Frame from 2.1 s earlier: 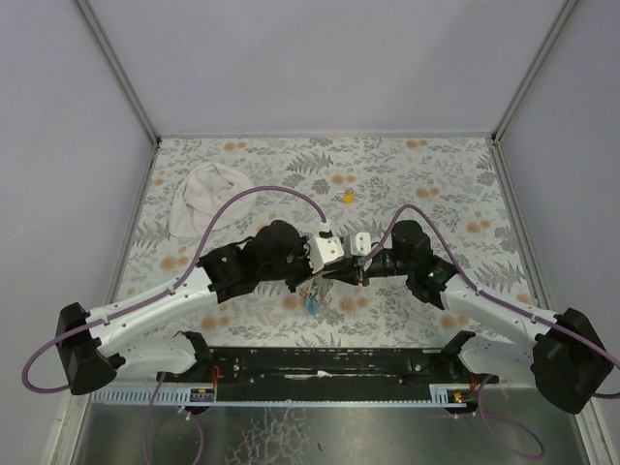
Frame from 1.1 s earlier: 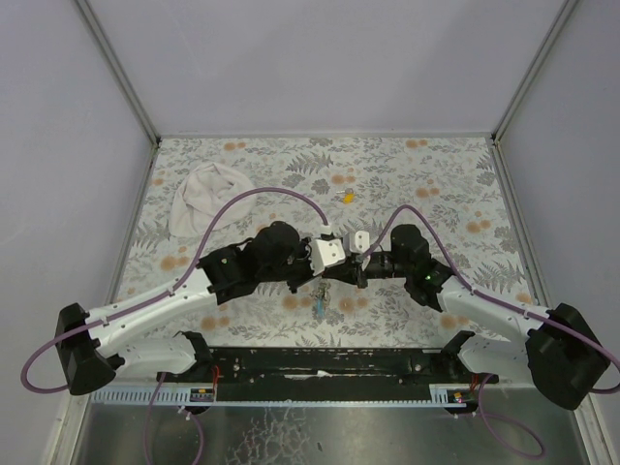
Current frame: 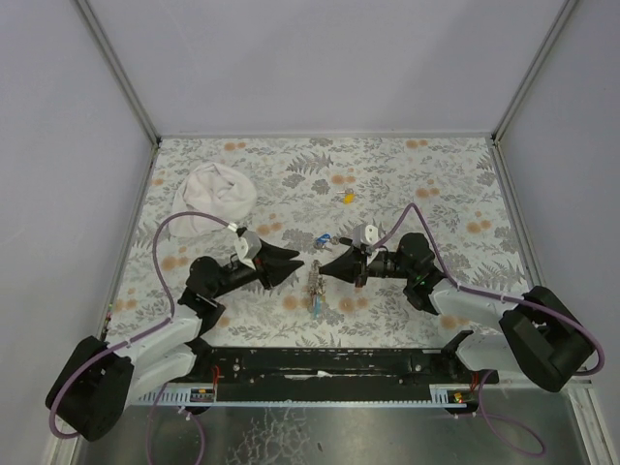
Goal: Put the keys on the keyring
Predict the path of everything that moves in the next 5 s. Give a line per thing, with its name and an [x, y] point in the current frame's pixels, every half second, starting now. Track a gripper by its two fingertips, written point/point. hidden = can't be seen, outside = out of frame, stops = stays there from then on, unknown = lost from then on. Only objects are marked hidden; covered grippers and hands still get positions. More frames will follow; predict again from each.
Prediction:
metal keyring holder with blue handle: [316, 290] [316, 286] [316, 290] [317, 290] [323, 288] [330, 288] [328, 288] [328, 290] [325, 289] [321, 287] [319, 285]
robot's left gripper: [300, 252]/[304, 259] [307, 266]/[309, 273] [313, 267]/[314, 272] [316, 272]/[316, 272] [332, 267]/[332, 267] [326, 271]/[326, 271] [325, 272]/[325, 272] [325, 274]/[325, 274] [325, 274]/[325, 274] [306, 262]/[310, 269] [307, 261]/[310, 268]
robot's right gripper: [320, 269]/[320, 269] [318, 270]/[318, 270] [317, 274]/[317, 274] [317, 274]/[317, 274] [329, 272]/[330, 263] [335, 276]/[336, 267] [329, 276]/[329, 267] [325, 273]/[325, 268] [325, 271]/[325, 271] [323, 266]/[323, 266] [319, 264]/[319, 264]

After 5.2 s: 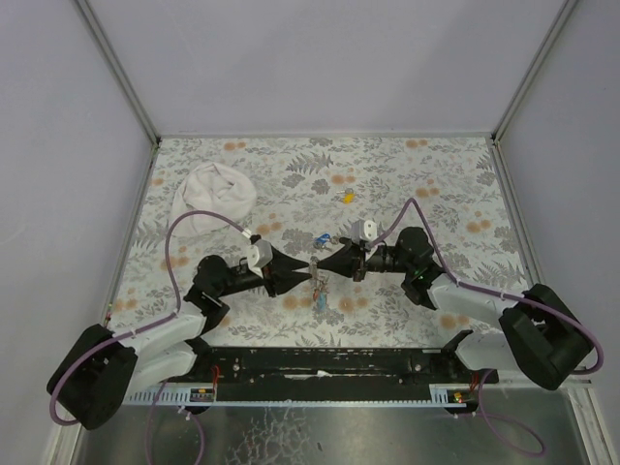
metal keyring holder with blue handle: [318, 285] [320, 286] [321, 289] [321, 288] [320, 287] [319, 287] [319, 288] [319, 287] [320, 282] [323, 270] [318, 264]
robot's left gripper: [310, 264]/[312, 272] [312, 265]/[314, 273] [315, 265]/[316, 273] [318, 267]/[318, 272] [317, 267]/[317, 269] [317, 268]/[317, 270] [317, 267]/[317, 270] [318, 268]/[318, 269] [316, 257]/[317, 257] [320, 252]/[320, 253] [313, 244]/[313, 245]
robot's right gripper: [317, 264]/[317, 264] [316, 266]/[316, 266] [315, 269]/[315, 269] [315, 269]/[315, 269] [315, 267]/[315, 267] [316, 267]/[316, 267] [316, 267]/[316, 267] [316, 267]/[316, 265] [334, 262]/[350, 233] [355, 249]/[383, 237] [360, 261]/[383, 258]

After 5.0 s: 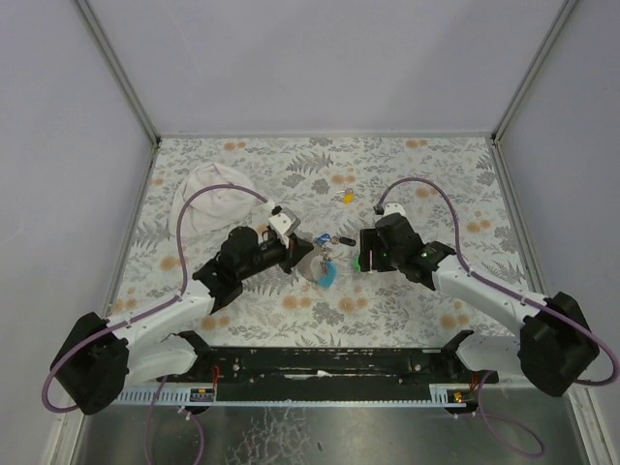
metal keyring holder with blue handle: [318, 264] [309, 258] [305, 255] [305, 255] [305, 255] [305, 256] [306, 256] [308, 259] [310, 264] [311, 269] [309, 272]
key with green tag: [357, 264] hidden hidden hidden hidden hidden hidden hidden hidden hidden [327, 280]
robot's left gripper: [313, 244]/[313, 244] [300, 237]/[301, 237] [298, 236]/[298, 236] [298, 236]/[298, 236] [298, 236]/[299, 237] [299, 237]/[299, 237] [300, 238]/[300, 238] [305, 243]/[305, 243] [311, 252]/[312, 252] [319, 266]/[319, 267] [321, 276]/[321, 276]
robot's right gripper: [360, 261]/[382, 259] [352, 269]/[364, 269] [354, 270]/[360, 270] [356, 268]/[360, 268] [354, 269]/[359, 269] [357, 269]/[358, 269] [361, 265]/[361, 265] [357, 256]/[357, 256] [350, 258]/[350, 258] [338, 269]/[338, 269] [331, 275]/[331, 275]

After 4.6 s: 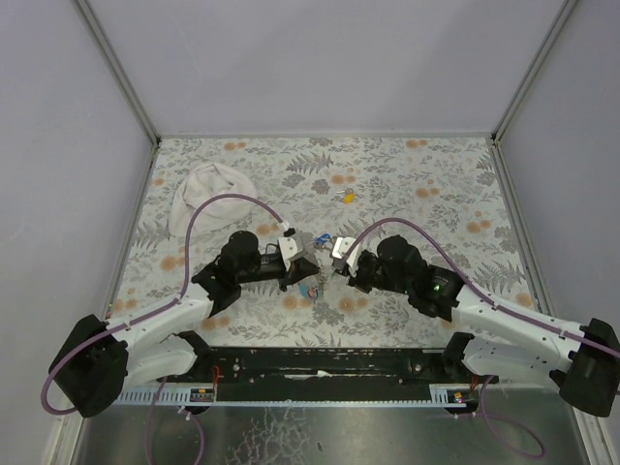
robot's left gripper: [320, 270]/[320, 270] [321, 277]/[321, 277] [321, 280]/[321, 281] [321, 282]/[321, 282] [321, 281]/[321, 282] [321, 282]/[321, 282] [322, 284]/[322, 284] [322, 284]/[322, 284] [321, 287]/[321, 288] stops
robot's right gripper: [337, 270]/[337, 270] [331, 277]/[331, 277] [331, 279]/[331, 279] [330, 280]/[330, 280] [331, 280]/[331, 280] [332, 282]/[332, 282] [331, 283]/[331, 283] [331, 283]/[331, 283] [330, 286]/[330, 286] [322, 284]/[322, 284] [329, 279]/[329, 279]

